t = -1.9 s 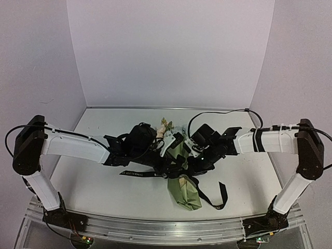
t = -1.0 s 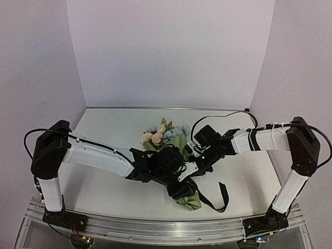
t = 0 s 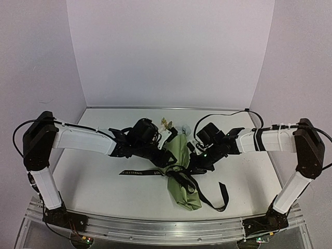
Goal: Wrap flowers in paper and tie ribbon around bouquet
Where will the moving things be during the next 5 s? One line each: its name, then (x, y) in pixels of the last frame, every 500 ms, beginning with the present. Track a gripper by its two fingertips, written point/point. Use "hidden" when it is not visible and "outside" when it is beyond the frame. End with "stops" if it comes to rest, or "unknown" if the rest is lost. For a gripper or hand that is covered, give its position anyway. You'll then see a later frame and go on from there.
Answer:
black printed ribbon: (182, 182) (182, 182) (182, 182) (181, 181) (181, 179) (180, 178) (178, 176) (177, 174) stops
left gripper: (177, 160)/(171, 166) (178, 167)/(172, 172) (176, 167)/(173, 171) (176, 167)/(174, 170) (177, 166)/(174, 170) (177, 166)/(175, 169) (176, 165)/(174, 168) (176, 163)/(173, 167) (178, 158)/(173, 164) (174, 148)/(169, 153) (160, 152)/(156, 156)
right gripper: (186, 171)/(188, 173) (185, 170)/(187, 173) (184, 170)/(186, 172) (181, 168)/(183, 171) (178, 166)/(180, 170) (175, 164)/(176, 168) (169, 163)/(170, 167) (165, 162)/(166, 167) (162, 162)/(163, 167) (159, 162)/(160, 167) (159, 162)/(160, 167)

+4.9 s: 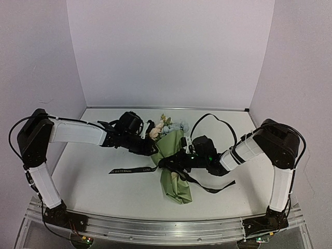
left gripper: (158, 150)/(154, 155) (164, 155)/(160, 159) (167, 157)/(162, 161) (167, 158)/(162, 161) (167, 157)/(162, 161) (167, 157)/(162, 161) (166, 157)/(162, 161) (165, 158)/(162, 160) (163, 155)/(160, 157) (161, 153)/(159, 155) (160, 152)/(158, 155)
right gripper: (159, 162)/(160, 167) (160, 162)/(160, 167) (160, 162)/(160, 167) (160, 162)/(160, 166) (159, 162)/(160, 166) (159, 162)/(160, 166) (159, 163)/(160, 166) (159, 163)/(159, 166) (168, 159)/(170, 164) (180, 167)/(184, 174) (184, 172)/(187, 176)

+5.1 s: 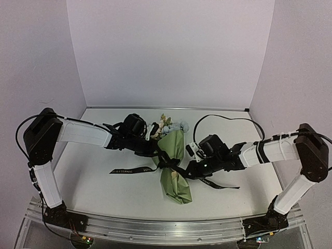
flower bouquet in green paper: (169, 155) (169, 155) (168, 155) (166, 157) (164, 158) stops
black printed ribbon: (173, 170) (173, 170) (172, 169) (167, 171) (163, 172) stops
left gripper: (160, 152)/(158, 155) (153, 152)/(151, 155) (143, 153)/(142, 156) (132, 156)/(131, 159) (126, 158)/(125, 161) (123, 159)/(122, 162) stops
right gripper: (185, 173)/(187, 177) (195, 175)/(197, 178) (199, 175)/(200, 178) (201, 173)/(202, 176) (199, 172)/(200, 175) (199, 171)/(200, 174) (199, 168)/(200, 172) (199, 169)/(200, 172) (199, 170)/(199, 173) (199, 170)/(199, 174) (199, 172)/(200, 176)

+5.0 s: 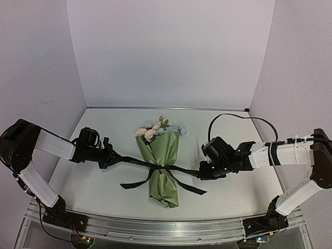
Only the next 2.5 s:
black printed ribbon: (160, 171) (168, 172) stops
left gripper: (123, 157)/(122, 160) (119, 153)/(117, 156) (119, 141)/(116, 144) (128, 123)/(126, 126) (120, 105)/(119, 108) (119, 107)/(118, 110)
right gripper: (199, 172)/(200, 176) (204, 170)/(206, 178) (205, 169)/(208, 178) (213, 161)/(217, 168) (225, 148)/(228, 158) (227, 147)/(230, 158)

